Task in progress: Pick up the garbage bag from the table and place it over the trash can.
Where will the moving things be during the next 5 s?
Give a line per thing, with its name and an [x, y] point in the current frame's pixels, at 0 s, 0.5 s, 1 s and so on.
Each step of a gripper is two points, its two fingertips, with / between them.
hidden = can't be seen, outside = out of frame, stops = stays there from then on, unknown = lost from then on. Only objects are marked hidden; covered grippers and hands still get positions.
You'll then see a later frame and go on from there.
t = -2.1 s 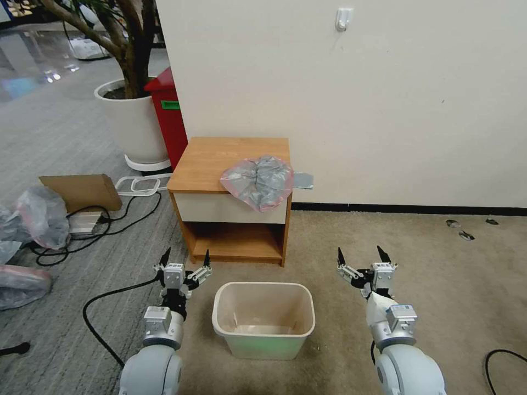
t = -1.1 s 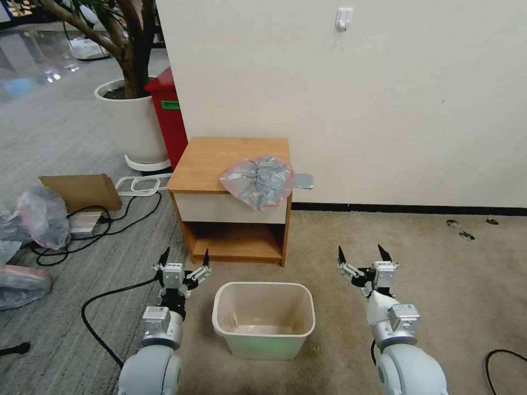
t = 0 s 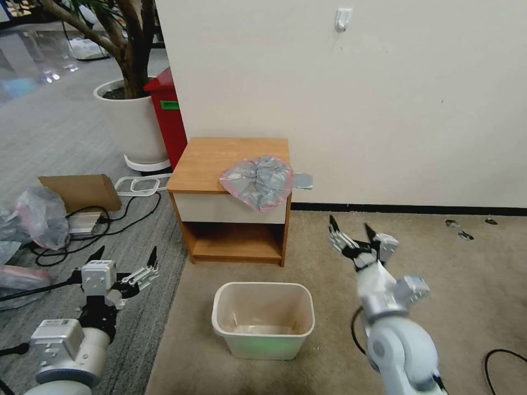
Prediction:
gray garbage bag with pink rim: [260, 182] [260, 182] [260, 182] [260, 182] [261, 195] [250, 247] [239, 298] [237, 311] [238, 314] [240, 307] [240, 307]
robot's left gripper: [105, 247]/[156, 246] [102, 254]/[154, 253] [98, 259]/[150, 257] [96, 262]/[148, 259] [95, 258]/[148, 256] [94, 249]/[148, 247] [94, 240]/[148, 239] [94, 234]/[148, 233] [98, 233]/[151, 231] [142, 232]/[189, 237] [213, 264]/[252, 275]
robot's right gripper: [368, 226]/[334, 218] [315, 202]/[308, 179] [307, 191]/[302, 172] [305, 185]/[303, 177] [310, 184]/[310, 184] [291, 227]/[291, 227] [288, 272]/[288, 272] [288, 288]/[288, 288] [306, 301]/[294, 290] [332, 280]/[305, 260] [339, 276]/[311, 257]

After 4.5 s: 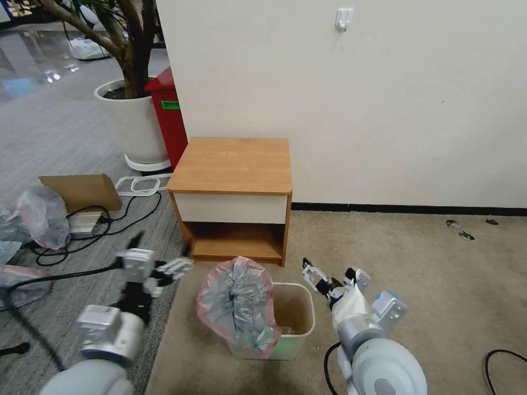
gray garbage bag with pink rim: [240, 307] [240, 307] [242, 307] [243, 308] [244, 310] [244, 312] [244, 300] [247, 291] [248, 290] [250, 289] [254, 280]
pale green trash can: [263, 320] [263, 320] [263, 320] [263, 320] [265, 321] [267, 322] [268, 306] [272, 295] stops
robot's left gripper: [142, 232]/[189, 237] [213, 264]/[252, 275] [209, 293]/[231, 296] [207, 300]/[223, 302] [211, 308]/[227, 309] [218, 310]/[225, 310] [221, 287]/[223, 287] [224, 275]/[226, 275] stops
robot's right gripper: [332, 280]/[305, 260] [339, 276]/[311, 257] [340, 281]/[312, 264] [344, 282]/[316, 265] [347, 285]/[318, 267] [344, 282]/[315, 267] [294, 293]/[263, 296] [282, 281]/[254, 282] [264, 273]/[251, 274] [259, 268]/[259, 268] [276, 251]/[276, 251]

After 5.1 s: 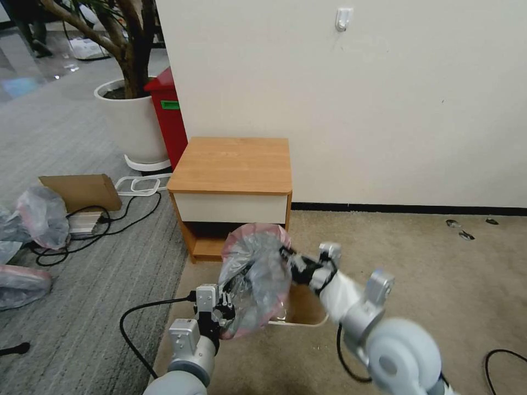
gray garbage bag with pink rim: [255, 278] [262, 276] [268, 274] [262, 271] [253, 267] [253, 261] [254, 257] [255, 255] [256, 253] [257, 253] [253, 253]
pale green trash can: [274, 294] [273, 291] [273, 288] [265, 282] [256, 275] [254, 266] [253, 263] [253, 260] [254, 255] [254, 255] [251, 258]
robot's left gripper: [228, 278]/[230, 278] [229, 275]/[232, 275] [225, 270]/[227, 270] [226, 268]/[228, 267] [210, 263]/[212, 263] [208, 253]/[210, 253] [208, 246]/[211, 246] [206, 245]/[209, 245] [207, 253]/[209, 252] stops
robot's right gripper: [279, 241]/[279, 241] [307, 238]/[306, 238] [322, 239]/[322, 239] [329, 244]/[328, 244] [323, 239]/[308, 238] [297, 270]/[266, 259] [302, 277]/[278, 260] [291, 277]/[282, 270] [297, 271]/[297, 271] [307, 278]/[307, 277] [314, 269]/[314, 269]

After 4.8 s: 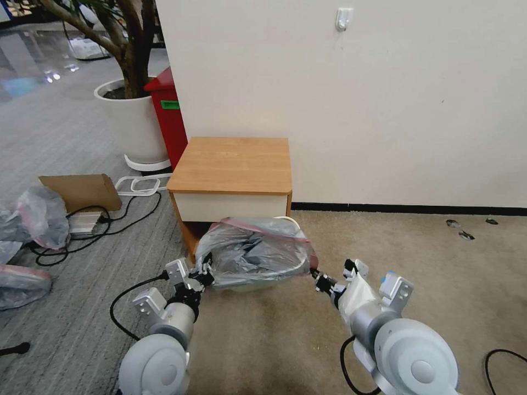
gray garbage bag with pink rim: [256, 252] [248, 256] [244, 262] [246, 261] [252, 260] [256, 262] [261, 265] [265, 268] [264, 264] [263, 260] [264, 259]
pale green trash can: [253, 255] [247, 262] [245, 272] [246, 270] [252, 270] [257, 272] [261, 274] [264, 274] [265, 270] [265, 267] [265, 264]
robot's left gripper: [209, 254]/[211, 253] [201, 260]/[203, 259] [202, 268]/[203, 267] [203, 265]/[204, 264] [208, 266]/[210, 265] [211, 268]/[213, 267] [217, 271]/[219, 270] [218, 264]/[220, 263] [222, 262]/[223, 261] [221, 258]/[223, 257] [222, 256]/[224, 255]
robot's right gripper: [313, 270]/[313, 270] [319, 263]/[308, 260] [314, 236]/[285, 246] [320, 237]/[286, 249] [313, 232]/[293, 240] [304, 231]/[302, 231] [308, 220]/[308, 220] [320, 238]/[319, 238] [315, 243]/[315, 243] [317, 244]/[317, 245] [325, 245]/[323, 245]

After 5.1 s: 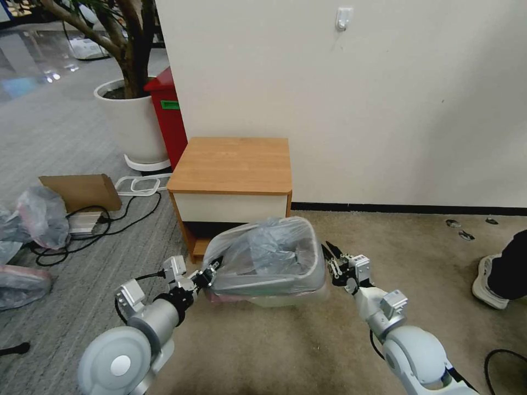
gray garbage bag with pink rim: [264, 258] [255, 269] [250, 262] [250, 258] [255, 258] [269, 262] [278, 266] stops
pale green trash can: [264, 263] [256, 272] [250, 264] [250, 260] [254, 259] [266, 264] [275, 268] stops
robot's left gripper: [220, 258]/[221, 257] [213, 263]/[214, 263] [206, 248]/[209, 248] [207, 239]/[209, 240] [211, 236]/[214, 236] [223, 241]/[225, 241] [229, 242]/[231, 242] [236, 243]/[238, 244] [234, 244]/[236, 244] [226, 247]/[229, 248] [233, 245]/[235, 246]
robot's right gripper: [329, 242]/[323, 245] [354, 216]/[330, 220] [259, 238]/[250, 254] [260, 248]/[260, 248] [255, 253]/[255, 254] [257, 253]/[256, 254] [261, 256]/[261, 256] [264, 256]/[264, 256] [266, 258]/[266, 258] [256, 262]/[256, 263] [267, 257]/[267, 257]

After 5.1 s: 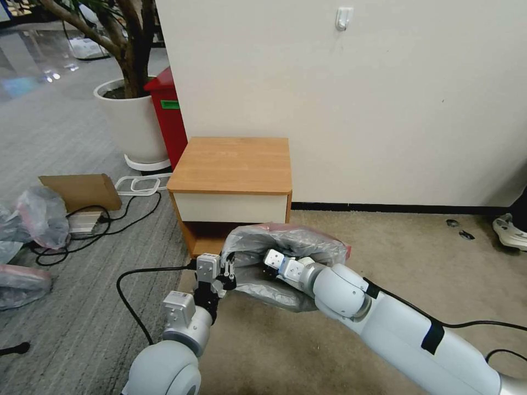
gray garbage bag with pink rim: [283, 265] [279, 263] [274, 263] [269, 264] [276, 284] [286, 309] [284, 317] [282, 318] stops
pale green trash can: [278, 267] [274, 265] [270, 265] [267, 266] [273, 288] [281, 314] [280, 323] stops
robot's left gripper: [232, 245]/[235, 245] [226, 247]/[228, 247] [221, 246]/[223, 246] [220, 250]/[222, 250] [222, 275]/[224, 274] [236, 300]/[238, 300] [233, 309]/[245, 307] [219, 310]/[250, 304] [189, 278]/[227, 279] [139, 274]/[183, 278] [140, 275]/[184, 279]
robot's right gripper: [268, 256]/[268, 256] [267, 257]/[267, 257] [257, 262]/[257, 262] [253, 258]/[253, 258] [295, 222]/[295, 222] [378, 231]/[358, 232] [404, 239]/[359, 238] [402, 241]/[358, 240] [400, 248]/[357, 247] [406, 280]/[361, 276] [405, 279]/[361, 276]

